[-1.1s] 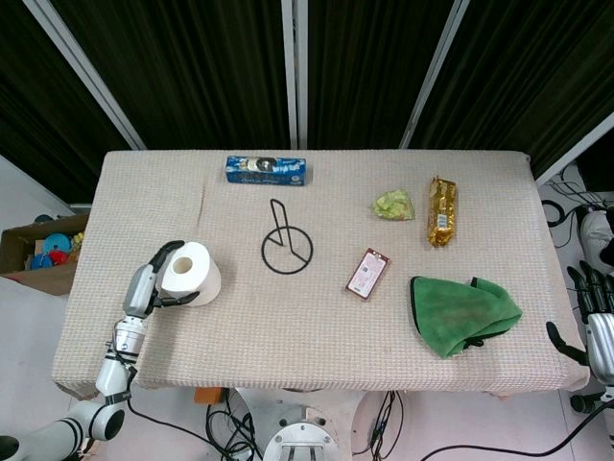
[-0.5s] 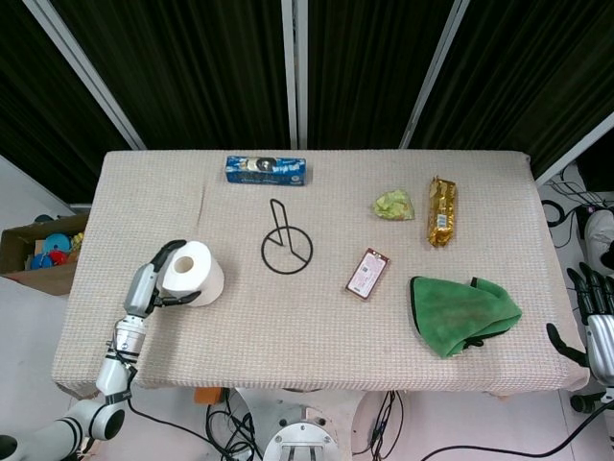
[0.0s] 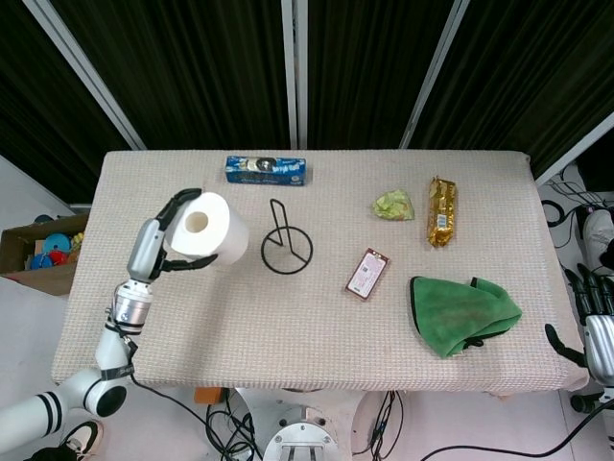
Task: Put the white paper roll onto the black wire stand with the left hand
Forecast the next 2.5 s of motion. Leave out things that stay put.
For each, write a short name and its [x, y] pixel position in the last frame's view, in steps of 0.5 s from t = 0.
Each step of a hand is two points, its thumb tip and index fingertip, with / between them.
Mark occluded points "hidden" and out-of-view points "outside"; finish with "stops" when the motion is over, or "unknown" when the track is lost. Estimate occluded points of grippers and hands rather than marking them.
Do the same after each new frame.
white paper roll: [210, 230] [256, 185] [273, 183] [274, 193] [279, 204] [283, 228]
left robot hand: [217, 255]/[201, 191] [265, 216]/[249, 138] [282, 211]/[268, 137] [283, 220]/[273, 148] [287, 231]/[281, 159] [282, 226]/[276, 156]
right robot hand: [548, 325]/[566, 270] [553, 327]/[573, 273] [556, 327]/[577, 273] stops

